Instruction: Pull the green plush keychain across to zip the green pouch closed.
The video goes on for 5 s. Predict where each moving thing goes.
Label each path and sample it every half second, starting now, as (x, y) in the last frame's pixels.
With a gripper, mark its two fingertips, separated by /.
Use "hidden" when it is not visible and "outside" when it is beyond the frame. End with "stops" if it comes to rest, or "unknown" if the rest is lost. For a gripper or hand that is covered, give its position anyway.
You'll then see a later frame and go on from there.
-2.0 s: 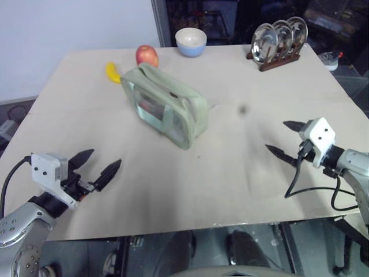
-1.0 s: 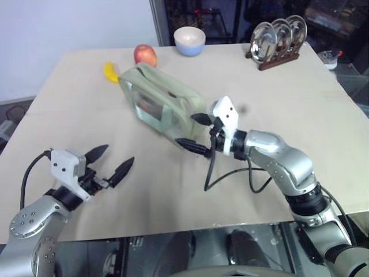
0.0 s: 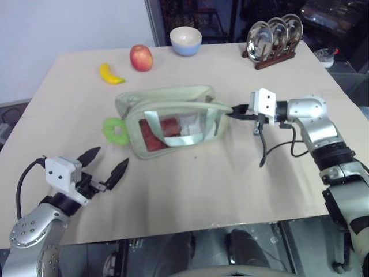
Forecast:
left gripper: (101, 147)/(129, 158) (109, 148)/(135, 160) (113, 147)/(138, 160) (112, 152)/(138, 164) (105, 154)/(128, 158) (101, 150)/(118, 145) (108, 138)/(114, 136) (107, 128)/(109, 128) (111, 132)/(115, 132) (116, 137)/(120, 137) (116, 140)/(123, 139)
right gripper: (226, 114)/(230, 108) (211, 117)/(213, 102) (186, 118)/(187, 102) (176, 126)/(173, 97) (173, 124)/(171, 104) (172, 120)/(171, 114) (172, 121)/(172, 115) (172, 122)/(171, 115) (170, 122)/(170, 116) stops

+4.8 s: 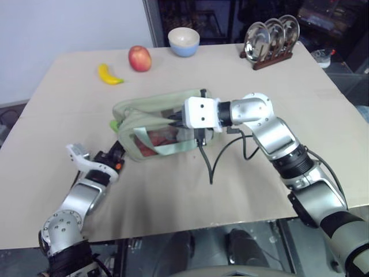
green plush keychain: (121, 129) (121, 135) (121, 140) (120, 140) (117, 115) (129, 102) (150, 124) (150, 128) (151, 128) (149, 127) (146, 126)
left gripper: (119, 140)/(124, 140) (111, 140)/(123, 139) (102, 141)/(121, 138) (113, 142)/(123, 144) (117, 119)/(120, 123) (114, 98)/(121, 109) (110, 123)/(123, 138) (108, 136)/(122, 147) (119, 138)/(127, 142) (126, 141)/(129, 142) (127, 142)/(130, 143)
right gripper: (168, 123)/(167, 117) (169, 123)/(168, 117) (170, 123)/(168, 117) (168, 123)/(167, 117) (166, 124)/(165, 117) (164, 125)/(163, 118) (163, 126)/(162, 119) (164, 125)/(164, 119) (165, 130)/(163, 114) (158, 127)/(159, 111) (152, 130)/(156, 119)

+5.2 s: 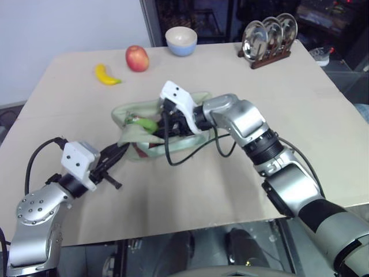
green zippered pouch: (164, 125) (164, 125) (165, 125) (165, 124) (163, 122) (164, 125) (166, 115) (162, 119) (163, 119) (165, 123) (166, 125)
green plush keychain: (144, 125) (144, 126) (144, 109) (170, 90) (219, 93) (228, 106) (235, 72) (232, 89) (235, 100) (226, 123) (225, 128)
left gripper: (127, 143)/(130, 143) (127, 143)/(130, 143) (126, 140)/(128, 140) (126, 138)/(128, 139) (125, 137)/(128, 138) (126, 137)/(129, 138) (126, 137)/(129, 137) (121, 136)/(123, 137) (121, 133)/(123, 133) (121, 131)/(123, 131) (122, 130)/(124, 130)
right gripper: (151, 134)/(156, 124) (146, 129)/(151, 121) (148, 105)/(151, 98) (171, 82)/(174, 74) (225, 93)/(226, 88) (234, 110)/(236, 106) (242, 73)/(244, 69) (238, 93)/(240, 90) (241, 103)/(243, 100) (229, 128)/(231, 125) (229, 136)/(231, 133)

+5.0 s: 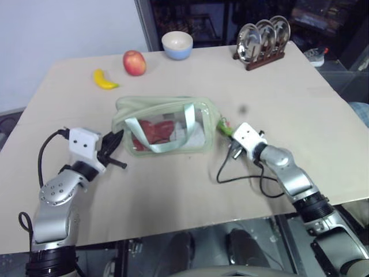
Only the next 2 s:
green zippered pouch: (166, 125) (174, 119) (188, 111) stops
green plush keychain: (225, 128) (239, 100) (235, 121) stops
left gripper: (122, 130)/(124, 130) (130, 126)/(133, 126) (144, 117)/(147, 117) (143, 120)/(151, 121) (140, 122)/(155, 125)
right gripper: (229, 136)/(231, 133) (245, 103)/(247, 98) (247, 100)/(259, 90) (238, 99)/(250, 91) (235, 110)/(246, 99)

